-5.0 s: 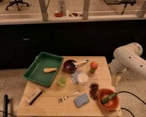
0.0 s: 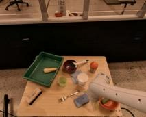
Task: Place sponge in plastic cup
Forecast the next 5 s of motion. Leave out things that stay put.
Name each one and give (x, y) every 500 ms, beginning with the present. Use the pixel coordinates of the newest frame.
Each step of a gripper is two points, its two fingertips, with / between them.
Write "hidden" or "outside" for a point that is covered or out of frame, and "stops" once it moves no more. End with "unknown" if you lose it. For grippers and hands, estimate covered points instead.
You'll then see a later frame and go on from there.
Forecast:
robot's right gripper: (95, 110)/(84, 93) (93, 110)/(83, 94) (92, 111)/(82, 95) (91, 111)/(82, 95) (90, 112)/(82, 95) (90, 112)/(82, 95) (89, 112)/(82, 95) (89, 112)/(82, 96) (89, 112)/(83, 96) (89, 112)/(82, 96) (87, 110)/(80, 95)

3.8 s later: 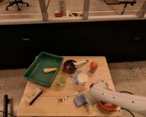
blue sponge: (81, 100) (82, 101) (81, 102) (81, 103) (79, 103) (79, 101) (78, 100) (77, 98) (76, 96) (75, 95) (74, 93)
robot's right gripper: (89, 112)/(82, 96) (89, 112)/(83, 96) (88, 111)/(81, 95) (85, 108)/(79, 97) (82, 103)/(81, 101) (81, 101)/(81, 100) (80, 100)/(80, 99) (80, 96)/(79, 95) (79, 94)/(78, 93) (79, 93)/(78, 92) (78, 92)/(77, 91)

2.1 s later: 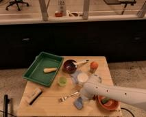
blue sponge: (79, 103) (78, 101) (78, 99) (77, 98) (76, 96) (75, 94) (74, 93) (74, 91) (73, 89) (71, 88) (69, 87)
robot's right gripper: (81, 102)/(81, 101) (81, 101)/(80, 100) (80, 99)/(80, 98) (80, 96)/(79, 95) (79, 94)/(78, 93) (78, 93)/(78, 92) (77, 91)/(77, 91) (76, 90)/(75, 89) (74, 87)/(73, 86) (71, 84)/(71, 83) (67, 82)/(66, 81)

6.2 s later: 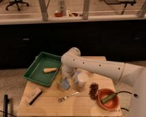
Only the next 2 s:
blue sponge: (65, 84) (65, 84) (66, 84) (63, 83) (60, 82)
robot's right gripper: (66, 82)/(65, 81) (66, 82)/(65, 81) (66, 82)/(66, 81) (62, 82)/(62, 81) (59, 81)/(58, 81)

